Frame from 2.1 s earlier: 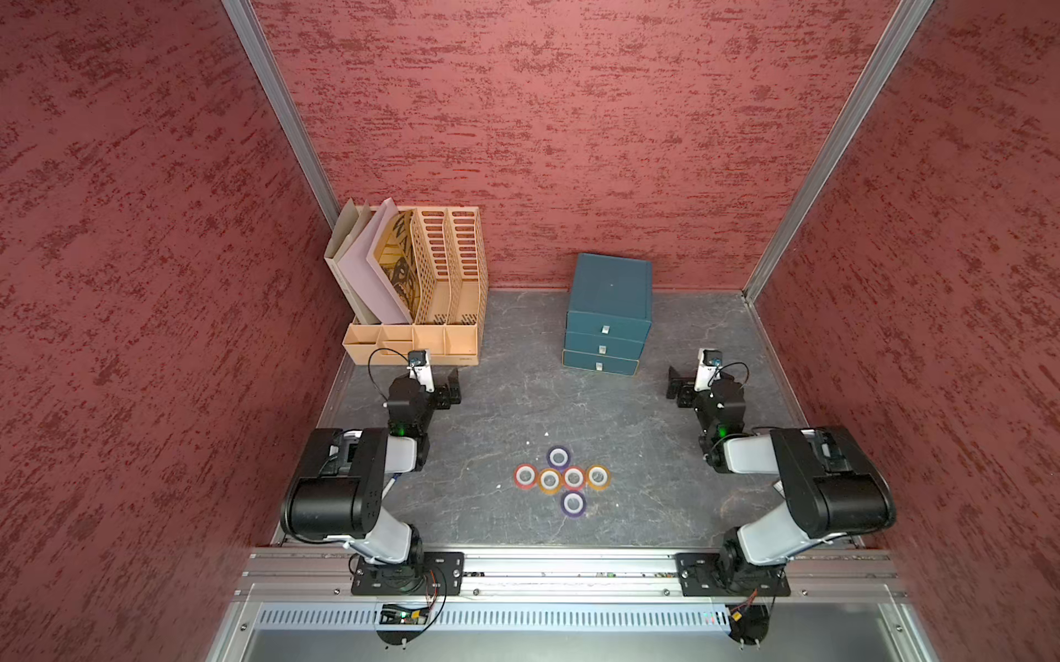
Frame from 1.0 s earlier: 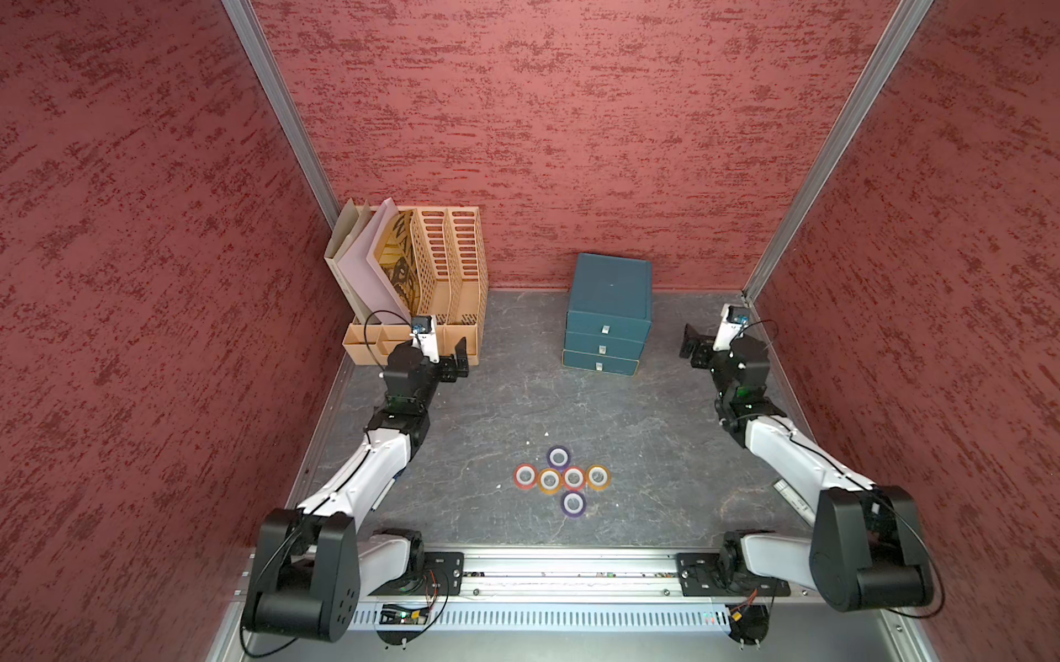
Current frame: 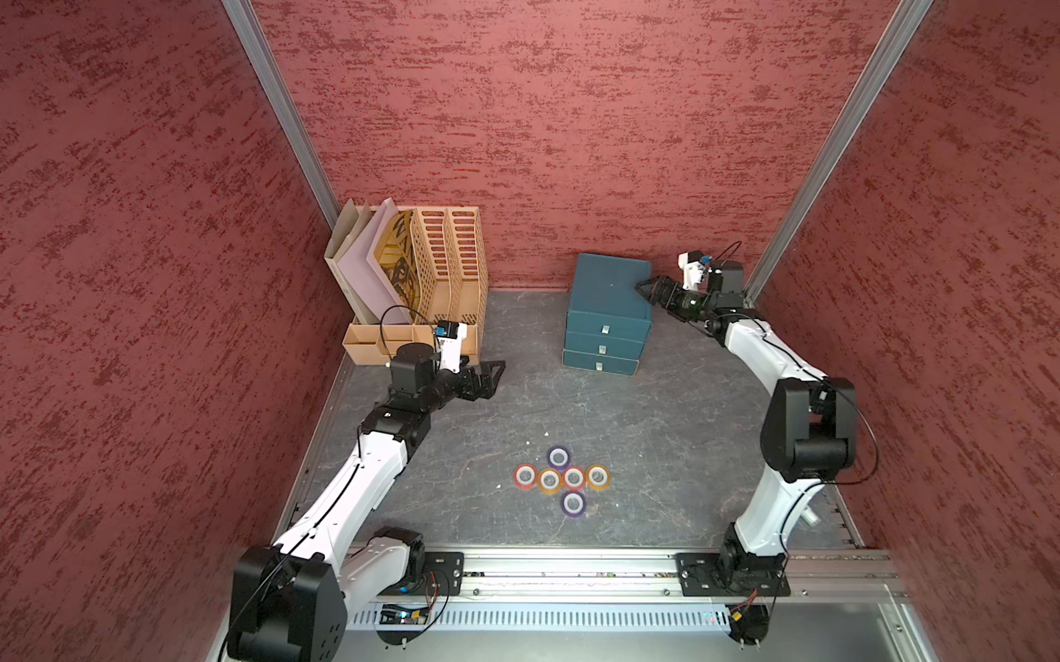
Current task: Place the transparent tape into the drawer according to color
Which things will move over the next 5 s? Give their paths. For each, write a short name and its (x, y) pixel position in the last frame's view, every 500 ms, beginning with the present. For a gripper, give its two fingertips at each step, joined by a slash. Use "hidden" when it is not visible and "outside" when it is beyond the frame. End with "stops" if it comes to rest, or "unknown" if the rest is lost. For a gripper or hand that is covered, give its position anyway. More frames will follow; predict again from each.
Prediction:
teal drawer cabinet: (608, 313) (580, 310) (556, 323) stops
teal drawer with pull tab: (608, 308) (580, 305) (557, 318) (558, 322) (560, 324) (564, 325) (565, 326) (565, 326) (563, 324) (563, 321) (568, 338)
teal drawer with pull tab: (605, 326) (578, 323) (557, 337) stops
robot's left gripper: (470, 358)/(504, 364) (470, 358)/(505, 364) (470, 357)/(505, 363) (507, 333)/(535, 341) (528, 334)/(555, 344) (517, 308)/(546, 311) (515, 323)/(538, 320) stops
robot's right gripper: (637, 285)/(658, 298) (600, 288)/(621, 293) (574, 306)/(592, 304) (600, 288)/(626, 286) (585, 336)/(616, 333) (579, 358)/(604, 360) (566, 349)/(582, 358) (564, 349)/(573, 358) (564, 344)/(570, 350) (566, 342)/(567, 342) (571, 360)/(572, 360)

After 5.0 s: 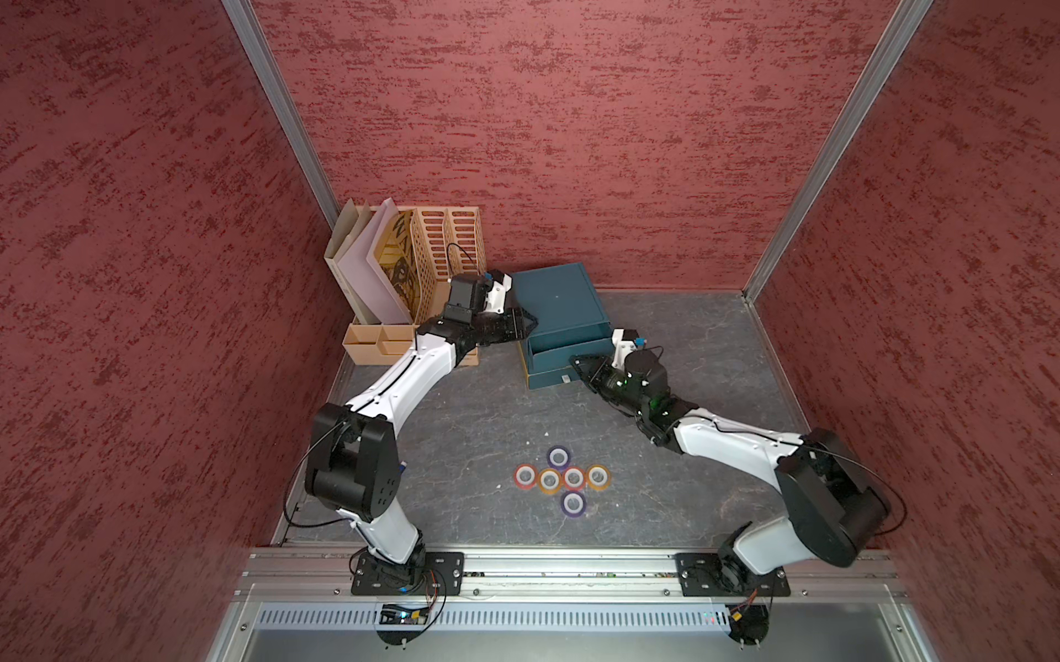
yellow tape roll: (598, 477) (598, 477) (598, 477) (598, 477) (598, 477) (598, 477) (600, 478) (608, 483) (616, 488) (617, 479) (612, 426)
robot's left gripper: (522, 325)/(537, 322) (522, 325)/(537, 322) (518, 326)/(542, 322) (504, 329)/(536, 328) (492, 397)/(522, 394) (493, 411)/(521, 405) (493, 410)/(521, 405) (491, 416)/(520, 410) (492, 420)/(521, 414) (492, 423)/(521, 417) (496, 434)/(528, 432)
robot's right gripper: (571, 360)/(572, 360) (578, 381)/(579, 382) (577, 381)/(599, 398) (598, 408)/(634, 415) (603, 476)/(641, 470) (595, 475)/(630, 472) (600, 476)/(631, 474) (618, 484)/(634, 483) (622, 486)/(628, 486) (626, 482)/(633, 481) (622, 427)/(629, 427)

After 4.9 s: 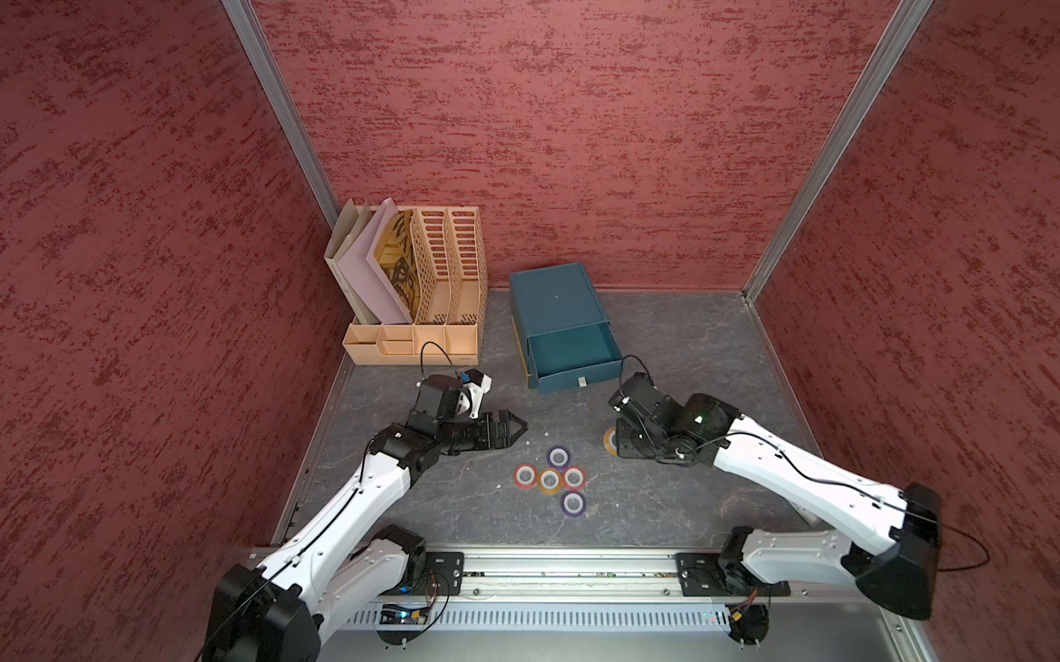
yellow tape roll: (614, 440) (603, 371) (591, 344) (581, 359) stops
robot's left gripper: (495, 431)/(527, 428) (496, 441)/(531, 442) (496, 451)/(533, 455) (509, 464)/(544, 477) (532, 469)/(560, 492) (541, 486)/(561, 508) (551, 481)/(570, 505) (546, 490)/(562, 510) (543, 495)/(554, 507) stops
robot's right gripper: (624, 440)/(631, 441) (612, 370)/(619, 370) (600, 344)/(606, 344) (585, 340)/(610, 340) (614, 350)/(647, 352) (637, 357)/(671, 362) (646, 359)/(681, 365) stops

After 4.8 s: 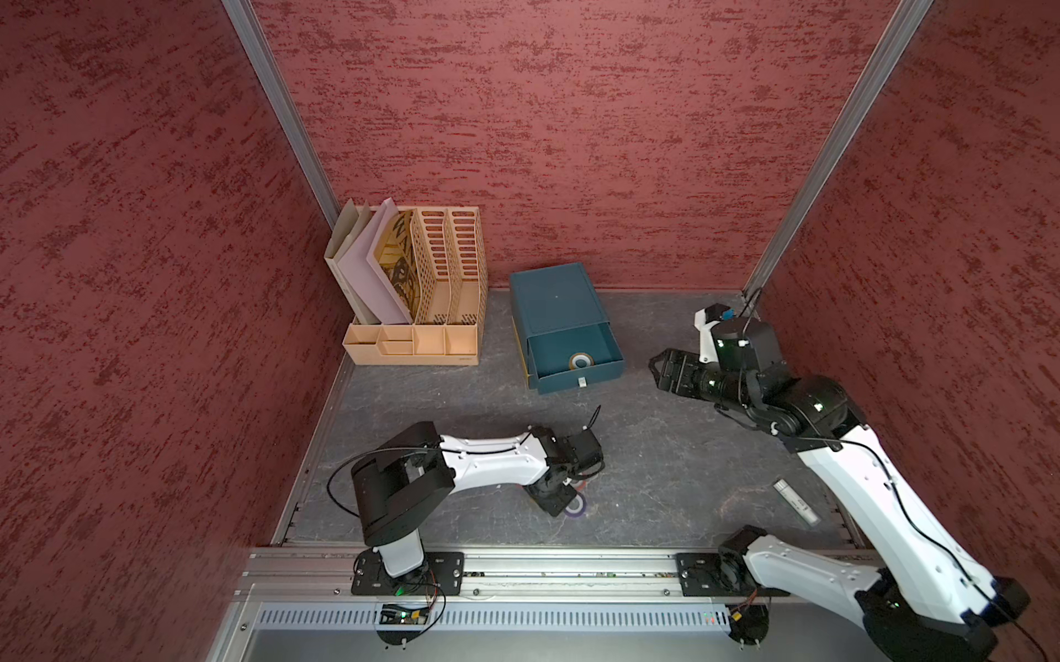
robot's left gripper: (546, 499)/(550, 504) (543, 498)/(548, 503) (536, 489)/(541, 494) (533, 452)/(539, 457) (549, 381)/(555, 385) (568, 345)/(574, 349) (562, 339)/(585, 357) (517, 301)/(557, 311) (507, 313)/(540, 311) (512, 320)/(534, 318) (514, 321)/(533, 319)
robot's right gripper: (651, 362)/(687, 370) (651, 362)/(686, 370) (646, 360)/(681, 368) (637, 357)/(673, 365) (636, 358)/(672, 366) (636, 358)/(672, 365) (632, 359)/(668, 368) (609, 371)/(644, 374) (586, 386)/(621, 383) (577, 398)/(606, 392) (577, 390)/(599, 386)

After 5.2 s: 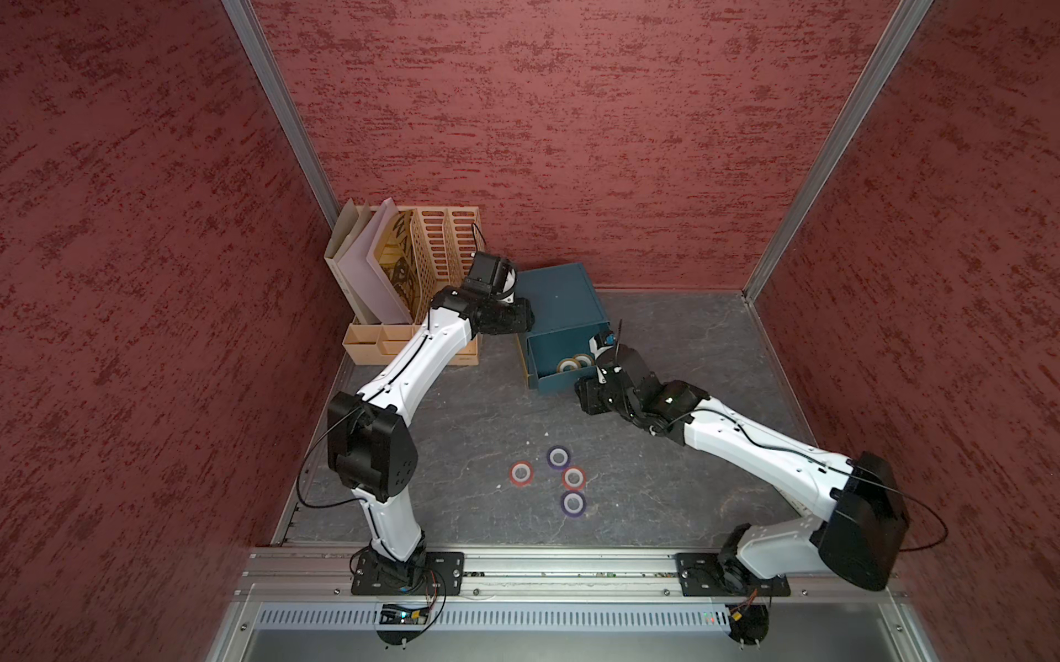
teal drawer with pull tab: (573, 356) (570, 344) (566, 333) (564, 323) stops
robot's right gripper: (575, 387)/(596, 384) (563, 372)/(583, 368) (554, 359)/(573, 354) (549, 351)/(569, 347) (546, 352)/(568, 347) (557, 371)/(579, 371) (568, 369)/(582, 377) (562, 359)/(571, 368) (567, 355)/(573, 362) (569, 357)/(569, 358) (576, 378)/(576, 378)

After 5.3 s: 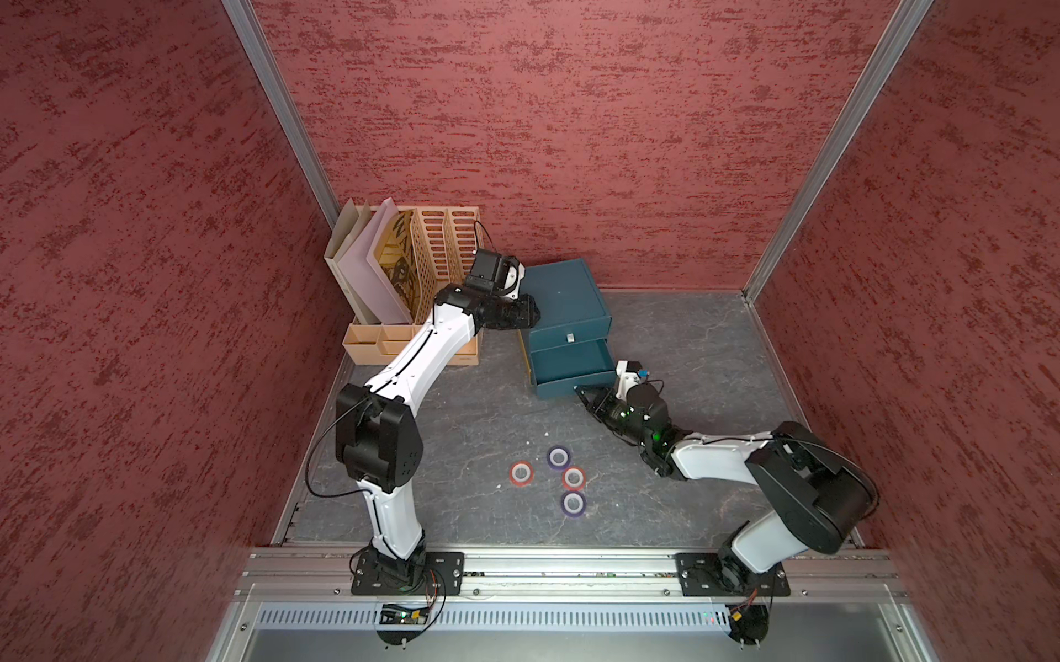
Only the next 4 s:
red tape roll: (573, 478) (573, 478) (573, 478) (573, 478) (573, 478) (573, 478) (574, 478) (577, 476) (582, 441)
robot's left gripper: (523, 317)/(539, 316) (521, 317)/(541, 316) (507, 329)/(541, 327) (493, 377)/(528, 371) (490, 404)/(524, 395) (489, 413)/(523, 404) (489, 414)/(523, 404) (490, 416)/(524, 408) (494, 422)/(530, 415)
robot's right gripper: (577, 390)/(577, 390) (571, 391)/(583, 402) (571, 401)/(599, 411) (575, 449)/(609, 444) (579, 482)/(604, 472) (574, 479)/(595, 471) (579, 480)/(590, 476) (583, 479)/(588, 477) (587, 445)/(593, 443)

